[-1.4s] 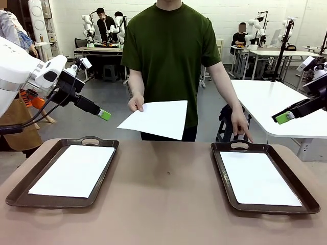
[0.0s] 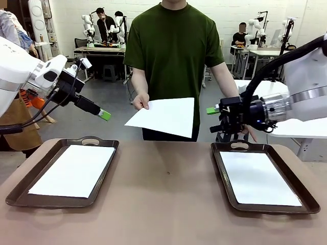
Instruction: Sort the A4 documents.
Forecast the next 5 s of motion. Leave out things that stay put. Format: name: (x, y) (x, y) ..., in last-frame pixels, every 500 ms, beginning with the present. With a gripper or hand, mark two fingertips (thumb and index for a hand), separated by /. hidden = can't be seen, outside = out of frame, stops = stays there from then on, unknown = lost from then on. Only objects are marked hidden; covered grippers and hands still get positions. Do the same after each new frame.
white A4 paper sheet: (166, 116) (168, 116) (169, 117) (170, 117) (168, 118) (167, 119) (167, 119) (167, 119) (171, 121) (186, 128) (202, 134)
hand on the left: (148, 109)/(144, 111) (150, 109)/(145, 111) (150, 109)/(145, 112) (150, 109)/(145, 112) (150, 110)/(145, 112) (145, 115)/(142, 118) (141, 122)/(139, 126) (140, 129)/(138, 132) (139, 135)/(137, 137) (141, 137)/(138, 139) (143, 138)/(139, 140)
robot's right gripper: (211, 130)/(207, 113) (196, 129)/(192, 110) (190, 120)/(189, 100) (183, 119)/(183, 107) (181, 116)/(181, 112) (181, 115)/(181, 114) (180, 115)/(180, 115) (181, 116)/(181, 115) (181, 116)/(181, 115) (181, 116)/(181, 115) (212, 123)/(212, 123)

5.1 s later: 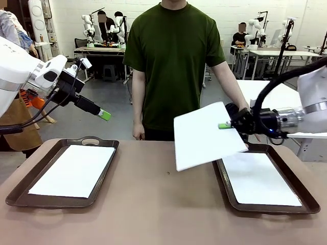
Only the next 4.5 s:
white A4 paper sheet: (205, 136) (229, 161) (247, 176) (255, 176) (256, 174) (254, 174) (256, 178) stops
hand on the right: (244, 133)/(260, 141) (244, 134)/(261, 141) (244, 134)/(262, 140) (245, 133)/(263, 140) (245, 133)/(263, 140) (245, 133)/(263, 140) (245, 133)/(264, 140) (245, 133)/(263, 139) (227, 131)/(239, 136) (210, 129)/(215, 133)
robot's right gripper: (218, 128)/(218, 127) (240, 152)/(240, 151) (259, 169)/(259, 169) (267, 170)/(267, 170) (265, 164)/(265, 163) (266, 166)/(262, 163) (281, 166)/(270, 160) (291, 166)/(276, 159) stops

